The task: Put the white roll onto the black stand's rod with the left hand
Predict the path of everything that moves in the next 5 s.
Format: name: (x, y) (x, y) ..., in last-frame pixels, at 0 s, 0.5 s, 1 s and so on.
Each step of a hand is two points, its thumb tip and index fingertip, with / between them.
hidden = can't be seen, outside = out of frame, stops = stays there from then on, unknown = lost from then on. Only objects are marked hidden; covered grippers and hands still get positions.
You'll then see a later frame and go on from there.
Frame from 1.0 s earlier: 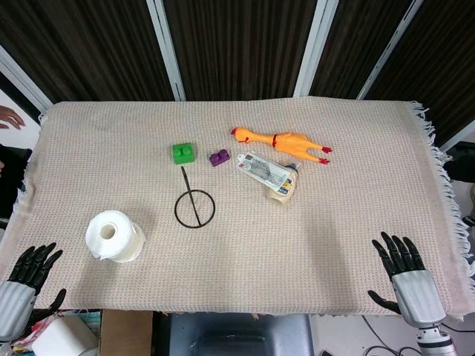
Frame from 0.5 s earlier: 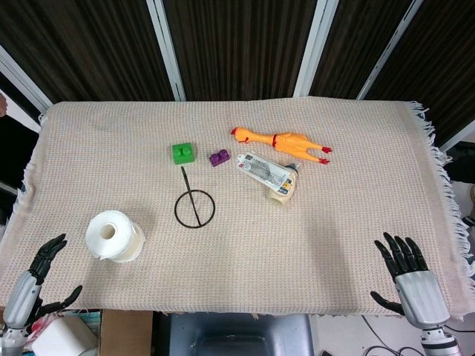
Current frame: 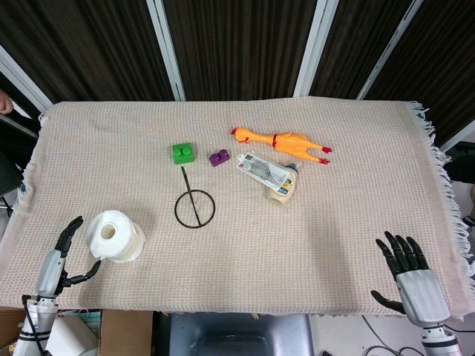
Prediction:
white paper roll: (116, 237) (119, 237) (120, 235) (107, 217) (100, 180) (135, 156) (163, 154) (172, 157) (181, 164) (187, 174) (193, 201)
left robot hand: (99, 262)/(82, 221) (113, 257)/(98, 217) (119, 249)/(106, 214) (103, 232)/(88, 200) (92, 201)/(71, 162) (127, 178)/(105, 134) (161, 172)/(139, 132) (170, 174)/(150, 134) (181, 183)/(163, 142) (187, 190)/(171, 147) (178, 190)/(158, 142)
right robot hand: (373, 292)/(377, 240) (373, 293)/(377, 241) (373, 294)/(377, 241) (373, 296)/(377, 243) (374, 298)/(377, 245) (374, 299)/(377, 245) (374, 301)/(375, 247) (373, 302)/(374, 248) (376, 306)/(378, 251) stops

